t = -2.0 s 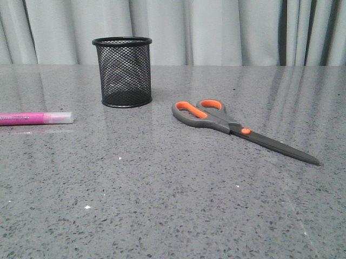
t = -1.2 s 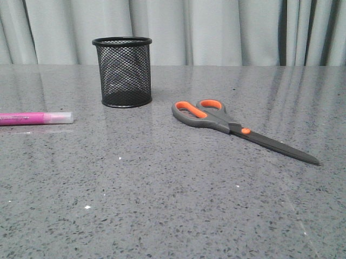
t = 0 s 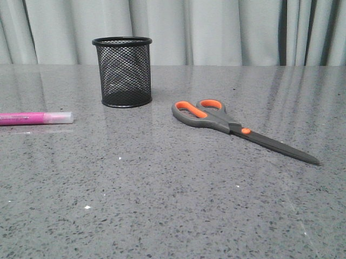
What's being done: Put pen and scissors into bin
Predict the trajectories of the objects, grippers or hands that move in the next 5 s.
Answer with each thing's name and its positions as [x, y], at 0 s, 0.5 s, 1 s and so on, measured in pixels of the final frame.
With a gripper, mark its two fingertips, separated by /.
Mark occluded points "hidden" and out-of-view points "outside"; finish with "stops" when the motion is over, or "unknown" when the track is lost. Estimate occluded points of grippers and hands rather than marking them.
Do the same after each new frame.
pink pen with clear cap: [29, 118] [29, 118] [29, 118] [29, 118] [29, 118] [29, 118] [29, 118] [29, 118] [29, 118] [44, 64] [60, 11]
robot's left gripper: outside outside outside outside outside outside [32, 111]/[25, 122] [44, 124]/[38, 136] [44, 131]/[38, 142] [41, 136]/[39, 139] [86, 32]/[86, 33]

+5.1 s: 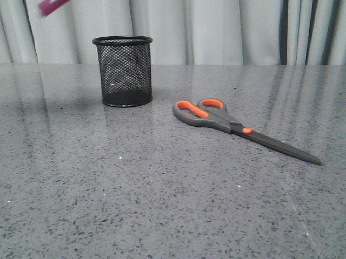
pink pen with clear cap: [63, 0] [132, 0] [135, 12] [134, 32] [128, 53] [126, 61] stops
robot's left gripper: outside outside [154, 20]/[156, 19] [145, 36]/[147, 35] [140, 40]/[145, 39] outside outside outside outside stops
robot's right gripper: outside outside outside outside outside outside outside outside [249, 56]/[268, 58] [227, 86]/[248, 82] [224, 108]/[244, 101]

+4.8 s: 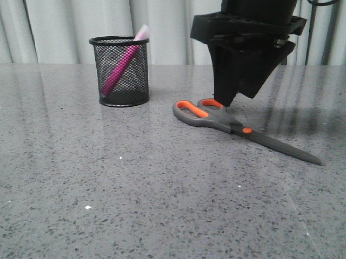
grey and orange scissors: [237, 128] [237, 128] [237, 128] [236, 127] [225, 102] [209, 25] hidden [133, 0] [131, 0] [131, 1] [132, 14]
robot's right gripper: [225, 100]/[245, 94] [220, 122]/[241, 115] [215, 125]/[235, 118] [213, 129]/[233, 121] [218, 124]/[229, 120] outside outside outside outside outside outside

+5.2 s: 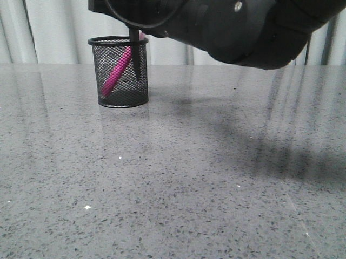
pink pen with clear cap: [125, 62] [125, 62] [125, 62] [119, 59] [110, 55] stops
grey and orange scissors: [132, 21] [130, 34] [126, 45] [115, 46] [97, 47] stops
black mesh pen cup: [121, 72] [122, 72] [122, 72] [116, 72] [107, 71] stops
robot's right gripper: outside/[136, 0] [116, 13]/[131, 13] [114, 25]/[128, 24] [122, 31]/[123, 31] [123, 14]/[123, 14] outside outside outside stops

